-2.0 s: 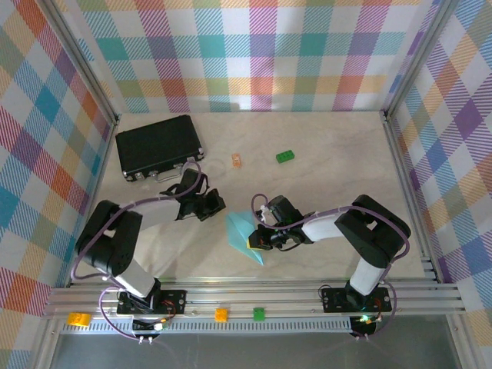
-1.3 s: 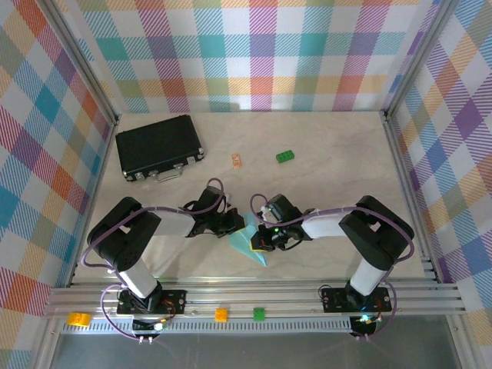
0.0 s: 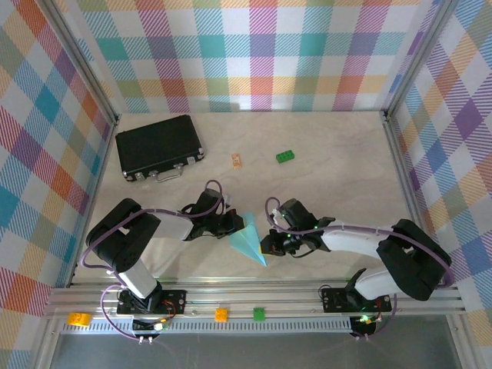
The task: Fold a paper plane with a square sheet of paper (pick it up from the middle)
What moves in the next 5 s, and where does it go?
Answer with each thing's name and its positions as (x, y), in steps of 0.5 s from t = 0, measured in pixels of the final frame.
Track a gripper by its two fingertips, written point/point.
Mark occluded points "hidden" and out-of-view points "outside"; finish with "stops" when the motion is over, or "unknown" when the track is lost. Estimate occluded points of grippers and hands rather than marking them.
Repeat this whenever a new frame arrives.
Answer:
light blue folded paper: (245, 236) (245, 236) (245, 236) (244, 236) (245, 236) (246, 236) (256, 221) (267, 203) (270, 204) (257, 221) (255, 224)
robot's left gripper: (243, 226)/(243, 226) (243, 226)/(243, 226) (240, 226)/(240, 226) (239, 226)/(239, 226) (242, 226)/(242, 226) (242, 226)/(242, 226) (238, 222)/(241, 220) (222, 215)/(229, 211) (189, 223)/(205, 215) (170, 231)/(192, 218) (183, 233)/(203, 222)
robot's right gripper: (259, 252)/(260, 252) (256, 260)/(257, 260) (263, 260)/(271, 263) (260, 258)/(269, 264) (257, 253)/(265, 258) (256, 248)/(262, 251) (263, 249)/(263, 250) (277, 230)/(277, 230) (285, 224)/(285, 224) (251, 252)/(260, 244) (257, 231)/(267, 231)

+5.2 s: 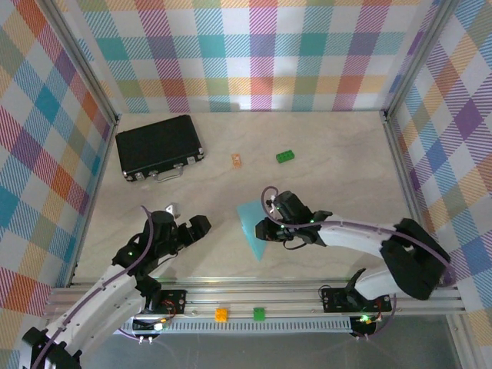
robot's left gripper: (191, 232)/(208, 223) (203, 229)/(213, 223) (214, 230)/(219, 227) (247, 221)/(249, 220) (249, 222)/(250, 222) (251, 225)/(251, 225) (252, 225)/(252, 225) (252, 225)/(252, 225) (252, 225)/(252, 225) (251, 225)/(252, 225) (247, 226)/(252, 225)
robot's right gripper: (255, 234)/(259, 234) (255, 243)/(255, 243) (252, 238)/(252, 238) (273, 221)/(277, 223) (270, 227)/(279, 232) (265, 226)/(274, 233) (261, 223)/(269, 228) (257, 219)/(264, 223) (259, 218)/(262, 220) (259, 219)/(260, 220) (267, 219)/(267, 220)

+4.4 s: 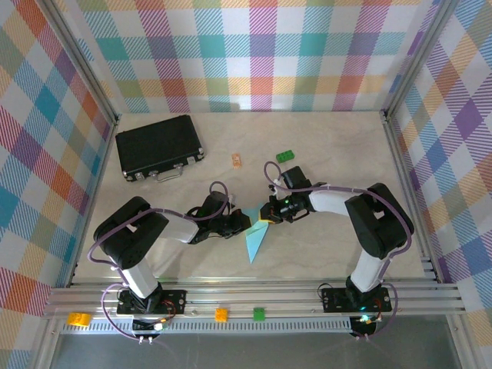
light blue folded paper: (256, 230) (258, 227) (260, 223) stops
robot's left gripper: (251, 225)/(252, 225) (246, 224)/(251, 223) (253, 239)/(262, 244) (251, 240)/(260, 245) (251, 237)/(261, 243) (252, 238)/(263, 245) (254, 240)/(262, 245) stops
robot's right gripper: (259, 219)/(260, 219) (266, 219)/(266, 219) (267, 216)/(268, 216) (268, 216)/(268, 217) (270, 216)/(270, 216) (268, 217)/(269, 217) stops

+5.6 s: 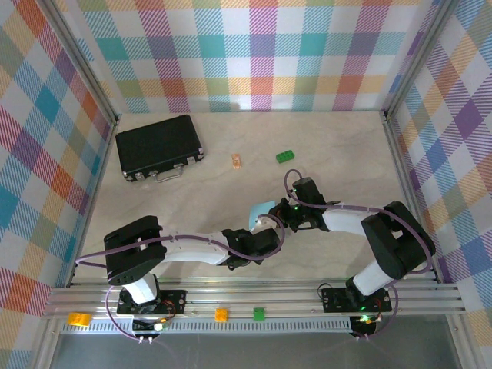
robot's right gripper: (266, 218)/(267, 219) (266, 218)/(267, 218) (266, 218)/(267, 219) (274, 206)/(283, 213) (281, 217)/(291, 224) (282, 224)/(292, 232) (274, 221)/(283, 229) (269, 221)/(274, 227) (270, 224)/(270, 225) stops

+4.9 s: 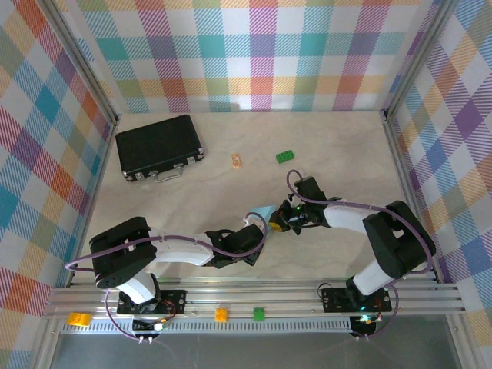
robot's left gripper: (252, 243)/(257, 246) (252, 243)/(257, 246) (254, 244)/(257, 246) (255, 245)/(255, 245) (256, 242)/(261, 245) (255, 242)/(259, 244) (254, 242)/(257, 244) (254, 245)/(255, 245) (256, 245)/(256, 245) (263, 244)/(263, 244) (263, 243)/(263, 243)
robot's right gripper: (268, 224)/(268, 224) (268, 224)/(268, 224) (268, 224)/(268, 224) (269, 224)/(269, 225) (269, 223)/(269, 224) (268, 224)/(268, 224) (268, 224)/(268, 224) (267, 223)/(269, 225) (275, 215)/(281, 220) (275, 223)/(277, 224) (265, 225)/(266, 226)

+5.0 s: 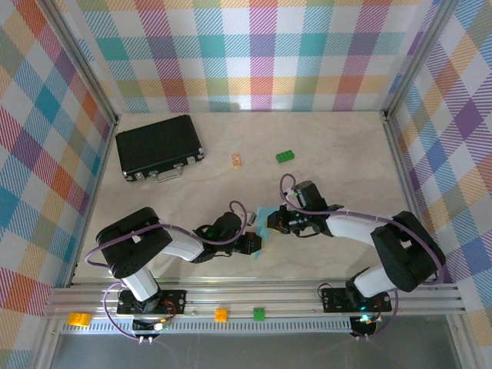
light blue folded paper: (264, 225) (262, 225) (258, 225) stops
robot's left gripper: (263, 243)/(263, 243) (261, 242)/(261, 242) (258, 241)/(258, 241) (255, 240)/(255, 240) (255, 240)/(255, 240) (255, 240)/(255, 240) (247, 246)/(250, 246) (248, 239)/(253, 238) (255, 233)/(255, 233) (259, 238)/(259, 238) (260, 244)/(260, 244)
robot's right gripper: (265, 225)/(266, 226) (263, 224)/(264, 224) (260, 222)/(261, 223) (256, 223)/(257, 223) stops

